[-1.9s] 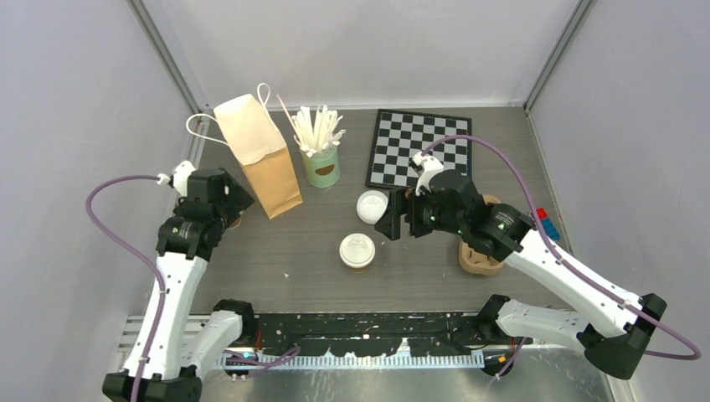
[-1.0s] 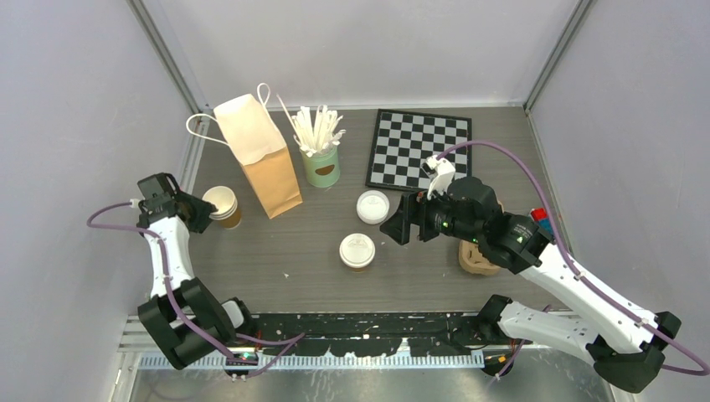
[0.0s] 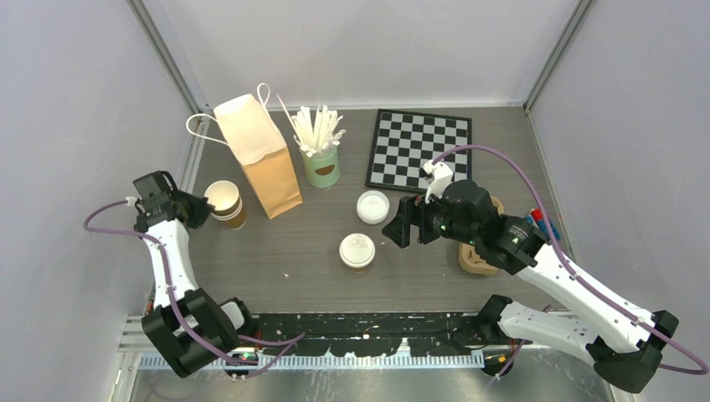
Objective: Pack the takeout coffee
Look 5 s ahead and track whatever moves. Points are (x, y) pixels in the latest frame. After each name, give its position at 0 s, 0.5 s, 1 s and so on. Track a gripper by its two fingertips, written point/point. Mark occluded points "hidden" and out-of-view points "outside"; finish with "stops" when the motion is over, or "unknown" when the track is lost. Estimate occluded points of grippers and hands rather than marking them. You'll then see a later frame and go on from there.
brown paper cup: (224, 200) (214, 191) (220, 191) (267, 228) (304, 248) (316, 256) stops
robot's left gripper: (211, 208)/(211, 208) (197, 200)/(198, 199) (205, 201)/(205, 201) (253, 236)/(253, 235) (291, 253)/(291, 253) (300, 257)/(301, 256) (291, 259)/(310, 250) (283, 241)/(312, 237) stops
robot's right gripper: (384, 230)/(409, 220) (384, 231)/(410, 220) (396, 226)/(428, 221) (403, 228)/(434, 226) (390, 211)/(404, 211) (388, 193)/(397, 193) (388, 197)/(395, 197) (386, 191)/(394, 191) (381, 201)/(389, 200) (387, 202)/(388, 202) (388, 198)/(388, 198)

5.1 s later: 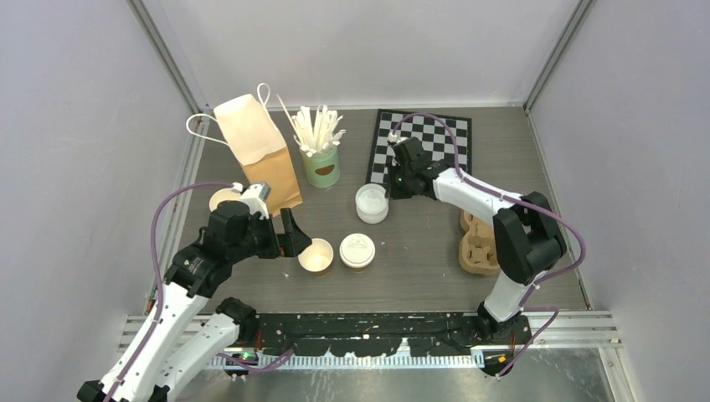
white plastic lid: (371, 199) (359, 207) (347, 215) (338, 221) (337, 222) (342, 221) (349, 219) (355, 221) stops
robot's left gripper: (282, 240)/(310, 239) (288, 238)/(314, 236) (308, 224)/(326, 220) (313, 224)/(322, 222) (317, 224)/(318, 224) (323, 225)/(324, 225) (340, 225)/(340, 225) (345, 225)/(345, 225) stops
robot's right gripper: (388, 196)/(388, 196) (389, 186)/(389, 186) (362, 209)/(362, 209) (356, 216)/(356, 216) (352, 216)/(354, 215) (359, 216)/(380, 199) (365, 248)/(376, 210) (350, 240)/(362, 202) (346, 237)/(360, 199) (348, 237)/(363, 199) (352, 236)/(369, 197)

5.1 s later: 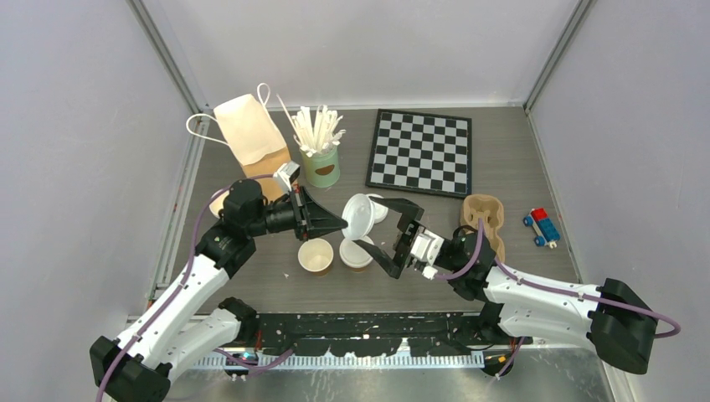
white plastic lid: (358, 217) (357, 218) (356, 217) (360, 210) (358, 207) (331, 232) (316, 252) stops
robot's left gripper: (346, 223)/(346, 223) (346, 223)/(346, 223) (346, 226)/(346, 225) (306, 221)/(328, 206) (261, 240)/(289, 225) (269, 256)/(289, 236) (232, 250)/(250, 223) (237, 254)/(254, 228) (255, 258)/(270, 235) (270, 260)/(281, 241) (285, 261)/(291, 249)
robot's right gripper: (352, 236)/(369, 198) (352, 238)/(367, 200) (351, 237)/(365, 202) (358, 230)/(375, 197) (351, 203)/(374, 186) (323, 236)/(348, 221) (309, 257)/(333, 242) stops

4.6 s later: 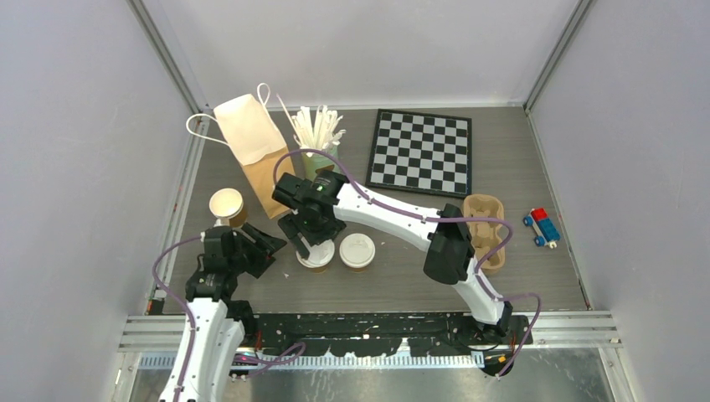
white plastic lid: (315, 251) (317, 251) (319, 248) (319, 242) (316, 236) (318, 240) stops
robot's left gripper: (274, 258)/(283, 242) (287, 260)/(293, 249) (285, 255)/(292, 243) (288, 247)/(295, 235) (292, 246)/(298, 236) (293, 246)/(299, 236) (292, 247)/(301, 233) (293, 243)/(303, 228) (296, 246)/(305, 232) stops
robot's right gripper: (307, 257)/(331, 240) (308, 257)/(332, 240) (312, 257)/(335, 241) (311, 248)/(335, 232) (306, 243)/(330, 227) (307, 245)/(331, 230) stops

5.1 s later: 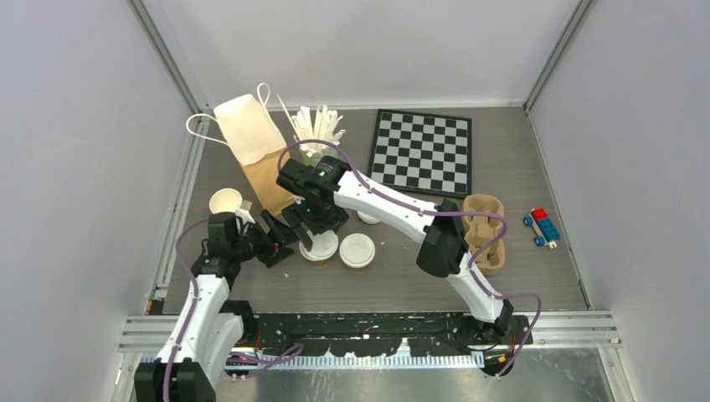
robot's left gripper: (293, 250)/(304, 235) (291, 253)/(304, 234) (292, 252)/(303, 234) (289, 253)/(300, 239) (286, 255)/(299, 236) (280, 252)/(294, 232) (278, 253)/(292, 233) (279, 258)/(292, 237) (282, 253)/(295, 233) (288, 251)/(300, 232) (290, 252)/(302, 233)

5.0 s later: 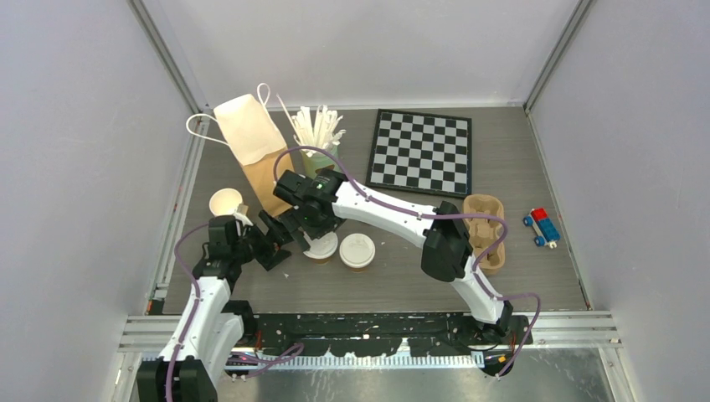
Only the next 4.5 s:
robot's left gripper: (290, 252)/(302, 233) (293, 248)/(303, 230) (296, 245)/(303, 230) (284, 240)/(294, 224) (281, 242)/(287, 235) (291, 247)/(295, 239) (292, 247)/(297, 239) (283, 245)/(297, 229) (296, 252)/(313, 238) (294, 248)/(312, 238)
robot's right gripper: (307, 249)/(332, 231) (308, 249)/(333, 231) (307, 249)/(331, 231) (306, 248)/(331, 230) (307, 248)/(331, 231) (305, 247)/(331, 228) (306, 246)/(331, 227) (314, 238)/(340, 222) (319, 234)/(345, 220) (325, 229)/(347, 219)

